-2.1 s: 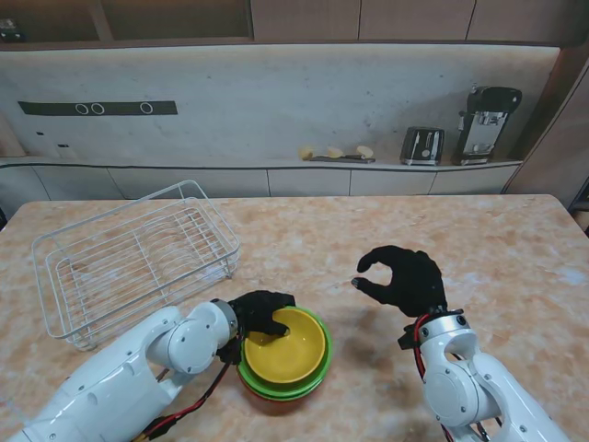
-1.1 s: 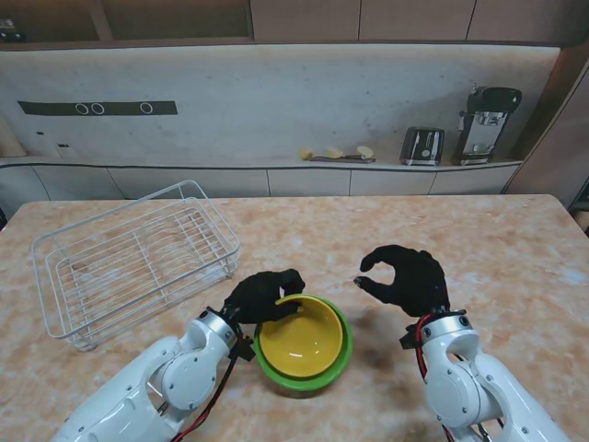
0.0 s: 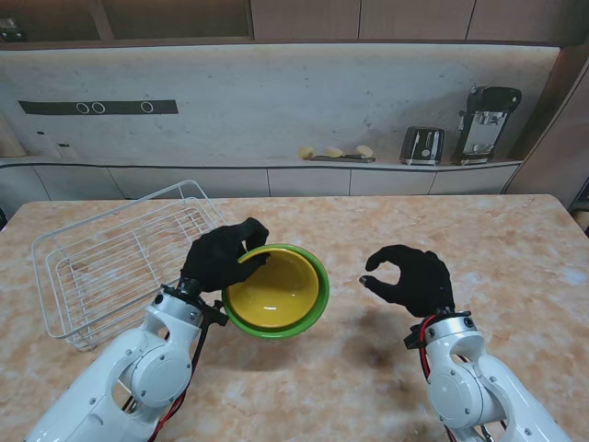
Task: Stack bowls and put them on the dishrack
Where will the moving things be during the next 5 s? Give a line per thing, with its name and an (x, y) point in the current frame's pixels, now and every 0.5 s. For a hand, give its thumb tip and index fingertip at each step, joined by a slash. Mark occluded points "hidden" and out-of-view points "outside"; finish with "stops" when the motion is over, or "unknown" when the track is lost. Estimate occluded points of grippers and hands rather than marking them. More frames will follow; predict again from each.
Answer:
yellow bowl: (273, 288) (248, 265) (212, 251) (180, 239) (155, 233) (132, 235) (119, 244) (116, 250) (115, 254) stops
green bowl: (275, 291) (250, 268) (215, 255) (183, 243) (157, 238) (133, 238) (121, 248) (119, 253) (119, 257) (119, 260) (119, 262)
left hand: (269, 257)/(260, 245) (241, 234)/(232, 223) (205, 221)/(196, 210) (172, 210)/(163, 198) (146, 205)/(137, 194) (122, 208)/(113, 196) (109, 220)/(100, 208) (105, 227)/(96, 216) (104, 231)/(97, 219) (102, 235)/(99, 222) (103, 236)/(104, 223)
right hand: (361, 280)/(367, 269) (358, 281)/(364, 271) (356, 282)/(362, 272) (353, 283)/(360, 273) (351, 283)/(358, 273) (350, 285)/(357, 276) (348, 287)/(355, 278) stops

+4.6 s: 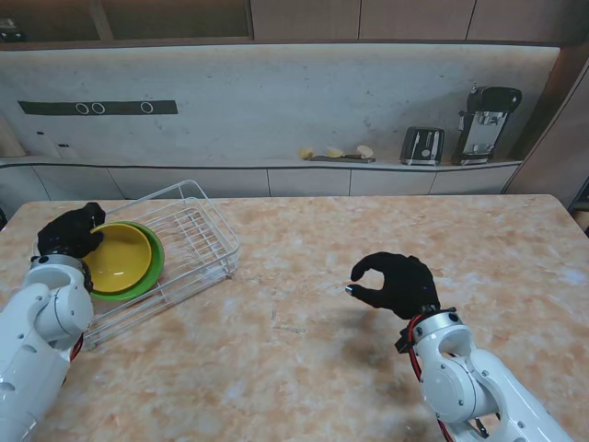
left hand: (102, 236)/(99, 223) (103, 236)/(105, 222) (105, 236)/(110, 222) (113, 239)/(114, 223) (120, 237)/(118, 220) (128, 235)/(125, 219) (152, 232)/(150, 219) (194, 240)/(193, 229) (239, 255)/(237, 244) (263, 270)/(260, 259) (274, 278)/(271, 267)

